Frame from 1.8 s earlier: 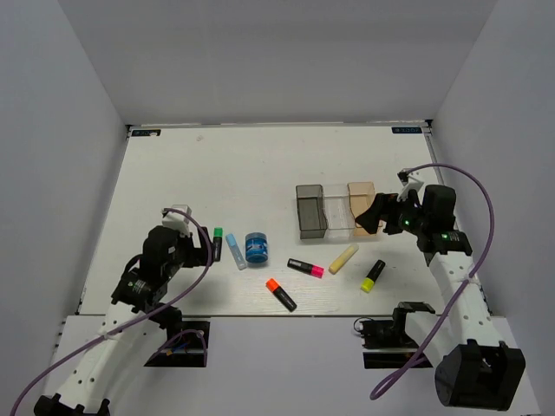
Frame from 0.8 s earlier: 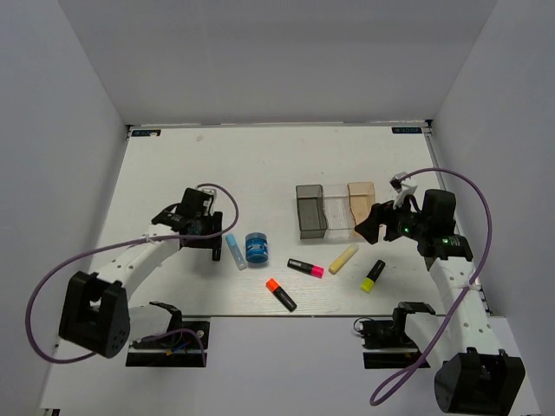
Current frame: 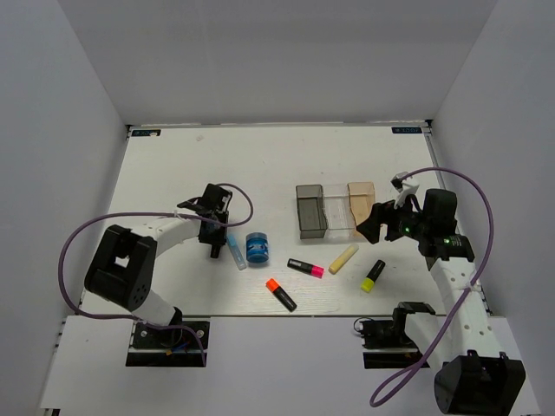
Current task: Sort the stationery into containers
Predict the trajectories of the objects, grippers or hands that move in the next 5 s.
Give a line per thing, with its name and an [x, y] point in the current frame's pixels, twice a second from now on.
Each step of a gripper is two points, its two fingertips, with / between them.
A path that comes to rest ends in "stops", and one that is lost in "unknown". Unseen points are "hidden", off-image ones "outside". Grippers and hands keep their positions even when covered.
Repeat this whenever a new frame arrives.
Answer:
green-capped highlighter: [217, 242] [237, 203] [270, 202] [308, 213] [310, 214] [310, 214] [310, 214] [310, 214] hidden [310, 214] hidden
robot's left gripper: [214, 242]/[220, 243] [223, 212]/[231, 212] [304, 189]/[312, 189] [301, 201]/[321, 201] [289, 238]/[298, 239] [230, 281]/[255, 279] [219, 284]/[245, 281] [220, 286]/[246, 283] [241, 289]/[267, 288] [249, 291]/[275, 288] [246, 293]/[271, 290]
robot's right gripper: [358, 226]/[379, 218] [368, 223]/[368, 223] [360, 227]/[376, 220] [359, 226]/[379, 218] [353, 243]/[359, 235] [323, 279]/[325, 258] [312, 277]/[316, 256] [308, 268]/[309, 265] [300, 249]/[300, 249] [304, 263]/[305, 246] [298, 252]/[298, 251]

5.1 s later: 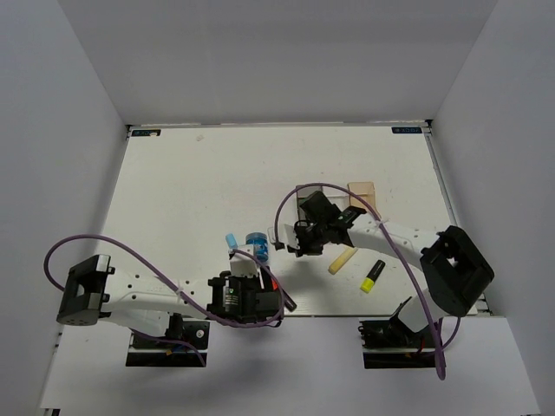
pink-capped highlighter: hidden [304, 245] hidden hidden hidden hidden hidden hidden hidden [319, 258] [324, 266]
robot's right gripper: [295, 252]/[295, 252] [285, 243]/[285, 243] [288, 235]/[288, 235] [298, 252]/[298, 252] [305, 264]/[300, 251] [309, 265]/[299, 255] [307, 260]/[296, 251] [309, 261]/[302, 255] [315, 267]/[309, 262] [318, 270]/[311, 264] [318, 272]/[313, 267]

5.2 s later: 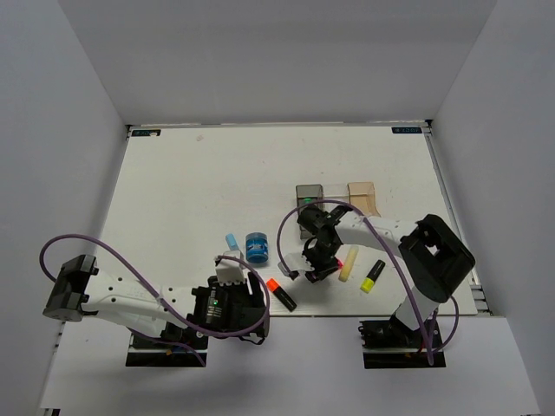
pink-capped highlighter: [326, 270] [324, 259] [318, 215] [312, 193] [314, 203] [317, 211] stops
orange-capped highlighter: [281, 295] [281, 295] [281, 295] [281, 295] hidden hidden [281, 295] [281, 295] [285, 294] [311, 291] [310, 237]
robot's left gripper: [237, 295]/[261, 292] [239, 293]/[264, 292] [242, 292]/[267, 290] [245, 292]/[269, 291] [251, 293]/[274, 291] [268, 292]/[285, 283] [272, 295]/[287, 283] [274, 300]/[288, 288] [281, 300]/[288, 295] [307, 291]/[316, 290] [300, 216]/[309, 216]
robot's right gripper: [320, 278]/[316, 273] [316, 265]/[314, 258] [309, 209]/[312, 203] [305, 187]/[311, 184] [300, 198]/[316, 191] [341, 185]/[341, 185] [359, 208]/[365, 207] [361, 208]/[367, 208] [364, 206]/[370, 206] [366, 213]/[372, 213] [362, 229]/[376, 227]

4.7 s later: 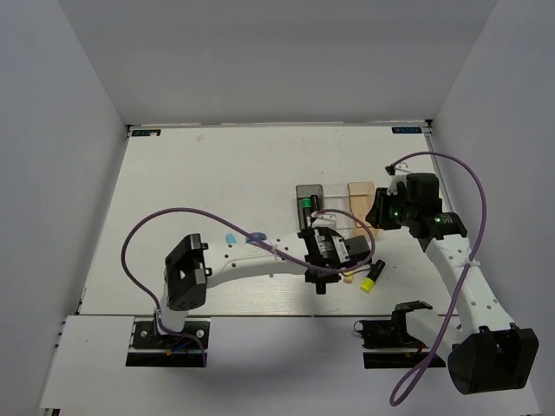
orange-capped highlighter: [321, 276] [303, 216] stops
yellow-capped highlighter: [373, 276] [373, 276] [373, 276] [373, 276] [373, 276] [373, 276] [373, 276] [367, 276] [364, 281] [356, 253] [331, 210]
robot's left gripper: [315, 275]/[325, 275] [299, 202]/[308, 202] [307, 211]/[315, 210] [315, 207]/[315, 207] [223, 244]/[249, 254] [208, 256]/[234, 262] [211, 256]/[236, 261] [210, 258]/[236, 263] [210, 259]/[235, 265] [210, 260]/[236, 264] [203, 256]/[229, 254]
robot's right gripper: [367, 217]/[374, 217] [360, 235]/[375, 233] [360, 241]/[375, 238] [356, 253]/[366, 244] [371, 292]/[363, 274] [381, 290]/[371, 274] [380, 286]/[370, 270] [372, 285]/[369, 278] [365, 284]/[361, 277] [355, 256]/[353, 249] [330, 206]/[333, 202]

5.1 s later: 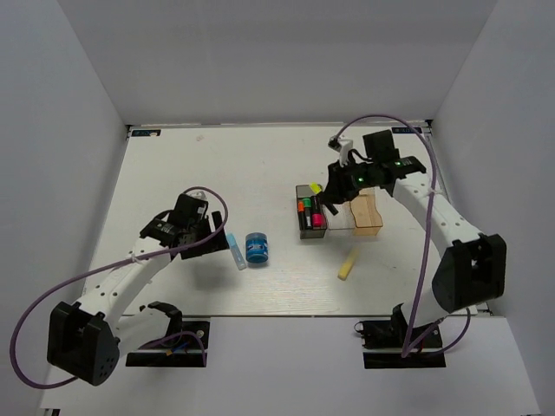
yellow-capped highlighter: [324, 199] [315, 203] [316, 206] [312, 213] stops
light blue stick: [236, 251] [236, 251] [236, 251] [236, 251] [236, 251] [236, 253] [257, 226] [316, 202] [337, 206] [338, 212] [338, 212]
robot's left gripper: [203, 253]/[227, 247] [208, 253]/[226, 244] [211, 248]/[229, 239] [220, 243]/[238, 236] [228, 250]/[239, 247] [231, 250]/[238, 248] [250, 217]/[258, 216] [323, 195]/[330, 194] [335, 198]/[349, 193] [327, 195]/[331, 195] [216, 247]/[242, 246]
robot's right gripper: [320, 200]/[324, 197] [314, 201]/[319, 200] [312, 205]/[318, 204] [305, 204]/[317, 202] [328, 188]/[328, 188] [325, 202]/[347, 194] [345, 216]/[345, 216] [374, 207]/[374, 207] [367, 212]/[386, 208] [347, 248]/[349, 235] [356, 284]/[346, 268]

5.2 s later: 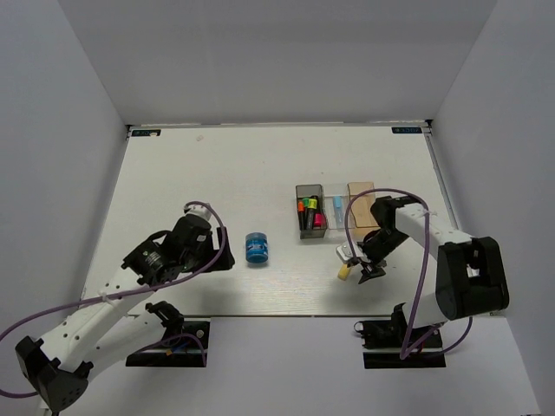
pale yellow stick: [349, 263] [349, 263] [349, 263] hidden [339, 247] [340, 184] [343, 197] [342, 209] stops
blue jar: [257, 248] [257, 248] [257, 248] [257, 248] [257, 248] [257, 248] [257, 248] [257, 248] [257, 248] [265, 242] [283, 229]
robot's left gripper: [206, 262]/[233, 260] [205, 266]/[232, 263] [205, 267]/[232, 263] [207, 271]/[233, 267] [212, 268]/[239, 265] [228, 244]/[256, 241] [233, 237]/[261, 238] [238, 229]/[267, 230] [240, 248]/[269, 249] [245, 254]/[268, 252] [254, 249]/[276, 249]
robot's right gripper: [358, 283]/[348, 268] [358, 272]/[347, 258] [358, 268]/[348, 258] [357, 268]/[353, 263] [337, 248]/[334, 242] [340, 187]/[345, 185] [331, 203]/[350, 199] [327, 213]/[351, 206] [336, 213]/[361, 208] [344, 219]/[369, 215] [350, 223]/[368, 219]

